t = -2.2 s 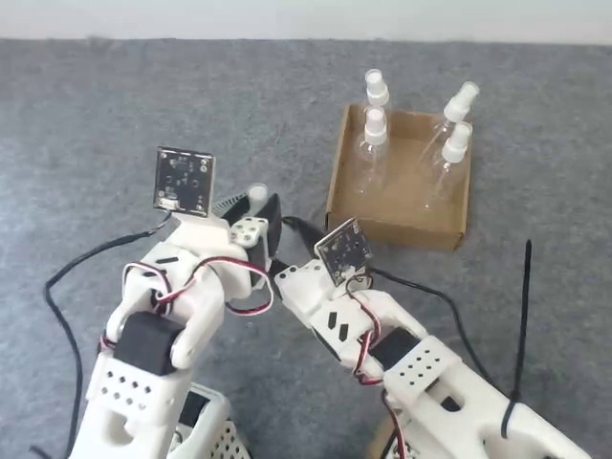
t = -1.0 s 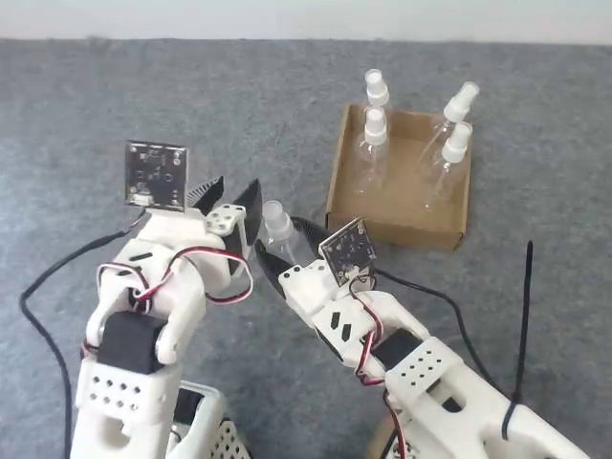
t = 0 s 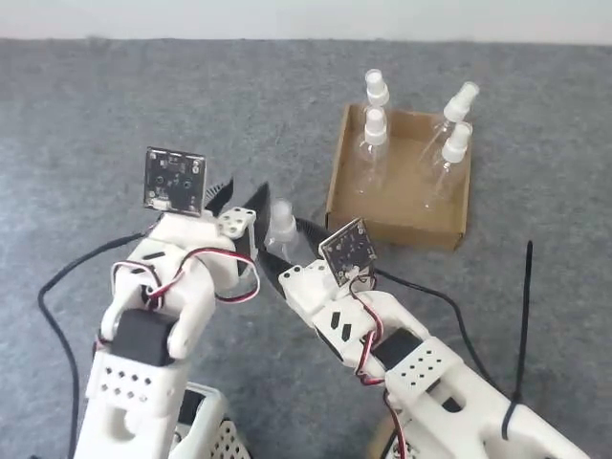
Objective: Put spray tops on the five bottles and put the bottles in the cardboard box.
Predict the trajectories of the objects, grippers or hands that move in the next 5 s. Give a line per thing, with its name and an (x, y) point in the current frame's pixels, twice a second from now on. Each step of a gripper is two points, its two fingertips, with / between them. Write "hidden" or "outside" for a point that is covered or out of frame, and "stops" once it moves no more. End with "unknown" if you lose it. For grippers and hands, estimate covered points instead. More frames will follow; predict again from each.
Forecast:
white spray top with dip tube: (283, 228) (284, 229) (257, 199) (235, 175) (231, 175) (227, 178) (222, 181) stops
clear plastic bottle: (289, 256) (289, 256) (285, 258) (281, 259) (278, 256) (272, 256) (267, 256) (287, 275) hidden hidden hidden
left gripper: (232, 178)/(268, 182) (192, 170)/(228, 169) (186, 186)/(220, 183) (173, 197)/(207, 193) (136, 191)/(170, 185) (121, 189)/(155, 182) (121, 189)/(155, 182) (121, 189)/(155, 182) (143, 187)/(177, 183) (177, 173)/(210, 170) (191, 166)/(222, 162)
right gripper: (257, 240)/(293, 218) (258, 239)/(294, 218) (275, 212)/(297, 200) (285, 199)/(299, 193) (264, 245)/(292, 227) (254, 269)/(288, 247) (255, 270)/(284, 249) (274, 285)/(302, 265) (347, 272)/(378, 254) (480, 255)/(513, 251) (538, 257)/(572, 260)

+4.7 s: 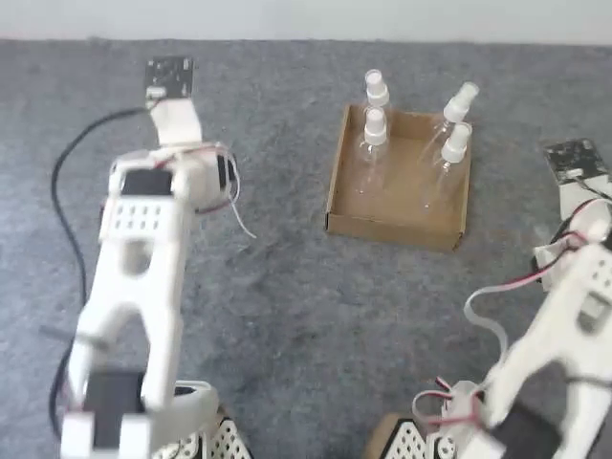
white spray top with dip tube: (224, 182) (218, 187) (212, 193) (226, 204) (244, 216) (232, 271) (229, 287) (229, 291) (229, 291) (229, 291) (211, 276)
left gripper: (189, 164)/(223, 161) (192, 167)/(221, 163) (195, 170)/(218, 166) (214, 179)/(237, 178) (238, 191)/(261, 193) (227, 245)/(250, 250) (225, 262)/(248, 267) (225, 266)/(248, 271) (225, 266)/(248, 271) (225, 266)/(248, 271) (204, 250)/(228, 253)
right gripper: (540, 253)/(574, 256) (537, 260)/(570, 263) (534, 266)/(567, 270) (537, 267)/(569, 271) (540, 266)/(573, 271) (539, 264)/(572, 269) (528, 254)/(561, 258) (523, 264)/(555, 265) (520, 262)/(552, 265) (526, 245)/(557, 247) (404, 241)/(437, 229)

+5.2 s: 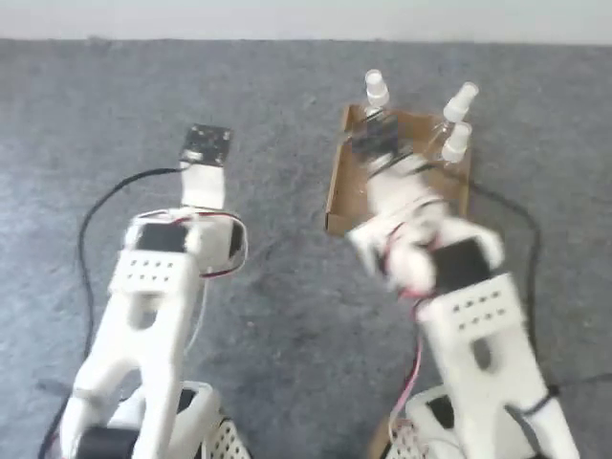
white spray top with dip tube: (204, 270) (134, 192) (125, 164) (177, 149) (209, 146) (226, 163) (239, 188) (249, 209) (255, 215) (253, 223) (250, 227)
clear plastic bottle: hidden hidden (252, 278) (254, 280) (254, 281) (255, 281) (260, 276) (264, 273) stops
left gripper: (195, 244)/(220, 246) (114, 159)/(148, 154) (94, 125)/(130, 113) (149, 106)/(183, 97) (184, 103)/(218, 97) (206, 124)/(238, 119) (225, 158)/(254, 157) (237, 185)/(265, 188) (243, 194)/(272, 197) (225, 167)/(261, 168) (198, 147)/(230, 147)
right gripper: (356, 239)/(388, 222) (268, 291)/(294, 264) (231, 286)/(256, 252) (227, 285)/(252, 249) (228, 286)/(253, 251) (228, 285)/(255, 250) (233, 282)/(261, 247) (236, 279)/(266, 244) (238, 274)/(271, 240) (238, 268)/(271, 237) (237, 266)/(268, 236)

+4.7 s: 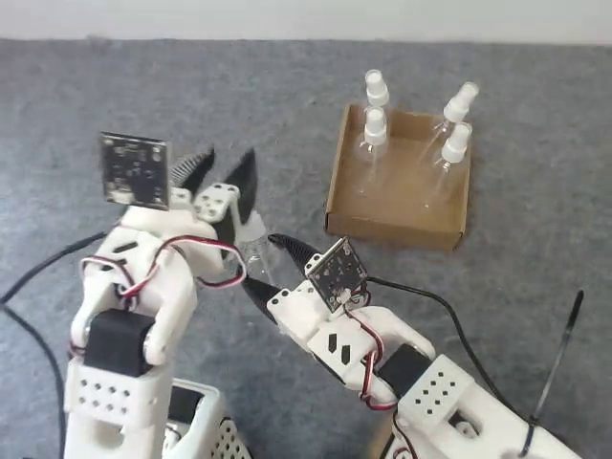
white spray top with dip tube: (251, 229) (250, 226) (254, 230) (253, 230) (252, 229) (256, 233) (256, 233) (265, 189) (278, 134) (256, 164) (279, 191)
clear plastic bottle: (265, 270) (264, 270) (266, 270) (265, 271) (265, 271) (266, 272) (266, 273) (275, 233) (287, 184) (274, 212) (284, 236)
left gripper: (213, 148)/(252, 148) (187, 145)/(215, 146) (220, 172)/(245, 177) (211, 167)/(237, 171) (208, 170)/(233, 174) (215, 181)/(239, 185) (202, 168)/(228, 171) (209, 188)/(247, 196) (222, 217)/(276, 233) (234, 227)/(295, 252) (238, 227)/(301, 255)
right gripper: (237, 267)/(269, 236) (237, 265)/(268, 236) (238, 266)/(269, 237) (238, 266)/(269, 237) (238, 266)/(269, 237) (238, 266)/(271, 238) (238, 265)/(272, 237) (245, 221)/(282, 197) (254, 167)/(295, 148) (237, 200)/(276, 177) (250, 216)/(291, 196)

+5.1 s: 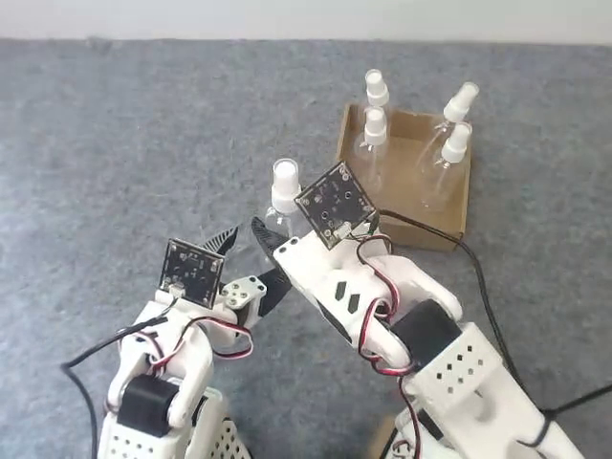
white spray top with dip tube: (286, 195) (329, 168) (373, 141) (395, 138) (390, 147) (390, 156) (390, 156) (392, 158) (390, 163) stops
clear plastic bottle: (288, 239) (329, 211) (370, 184) (391, 176) (386, 183) (385, 189) (385, 189) (385, 192) (385, 196) stops
right gripper: (254, 217)/(296, 198) (296, 188)/(338, 173) (338, 160)/(380, 147) (362, 152)/(403, 142) (361, 162)/(400, 151) (361, 168)/(400, 159) (361, 168)/(400, 159) (361, 170)/(400, 161) (359, 174)/(399, 165) (360, 177)/(417, 162) (361, 164)/(427, 147)

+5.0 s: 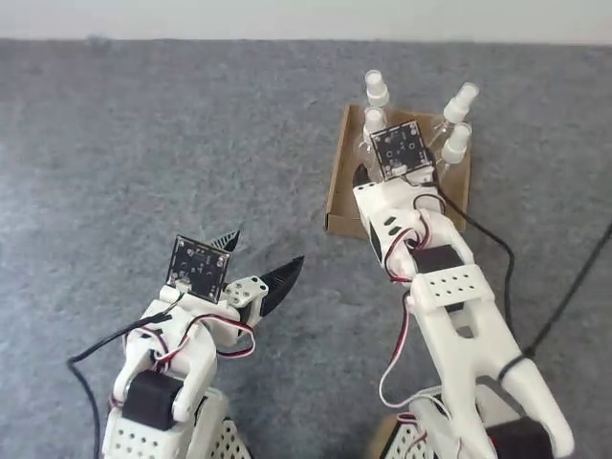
left gripper: (240, 230)/(304, 256) (240, 230)/(304, 256) (228, 227)/(293, 247) (108, 231)/(140, 226) (110, 250)/(121, 246) (122, 279)/(133, 276) (133, 303)/(143, 300) (159, 308)/(169, 308) (210, 309)/(221, 312) stops
right gripper: (361, 164)/(427, 147) (369, 155)/(441, 141) (384, 194)/(463, 177) (421, 255)/(496, 236) (429, 279)/(448, 274) (429, 302)/(444, 299) (429, 315)/(442, 312) stops

